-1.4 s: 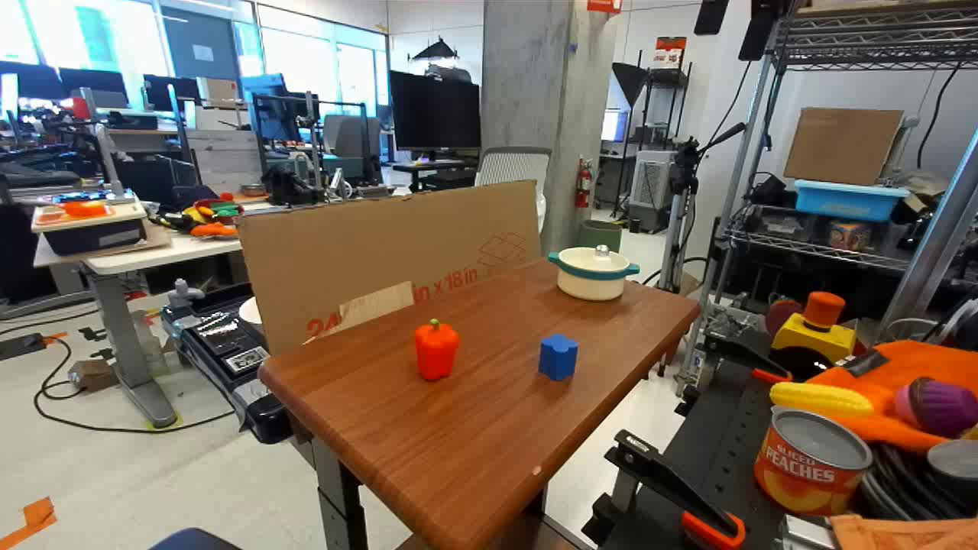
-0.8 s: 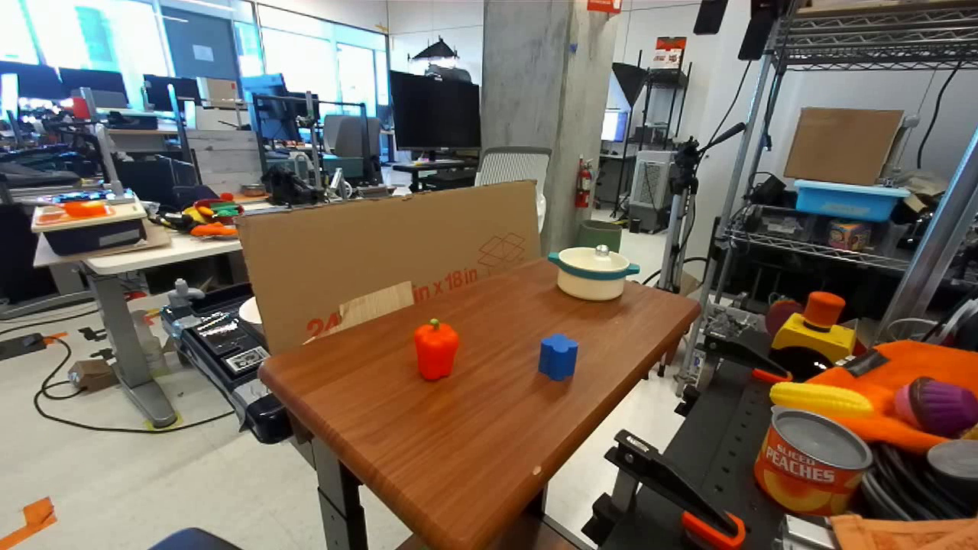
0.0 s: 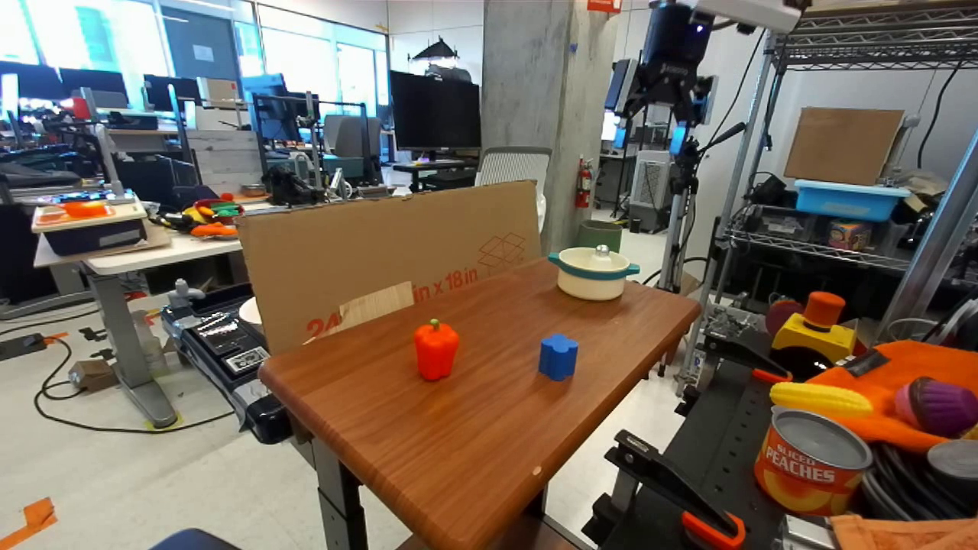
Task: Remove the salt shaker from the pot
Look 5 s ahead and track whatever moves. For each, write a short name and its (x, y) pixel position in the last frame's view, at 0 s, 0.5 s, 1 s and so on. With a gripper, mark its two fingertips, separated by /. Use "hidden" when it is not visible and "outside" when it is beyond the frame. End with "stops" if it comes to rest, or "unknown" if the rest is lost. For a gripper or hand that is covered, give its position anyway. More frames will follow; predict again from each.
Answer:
white salt shaker: (601, 267) (601, 267) (601, 267) (601, 267) (597, 269) (593, 256) (568, 201) (520, 190) (516, 257) (516, 292) (519, 297)
gripper: (673, 156)/(623, 151) (640, 196)/(592, 196) (631, 230)/(586, 233) (621, 245)/(577, 250) (605, 255)/(581, 258) (599, 243)/(585, 244) (583, 179)/(568, 180) (515, 160)/(497, 158) (519, 241)/(501, 242) (524, 275)/(507, 278) (526, 278)/(507, 281)

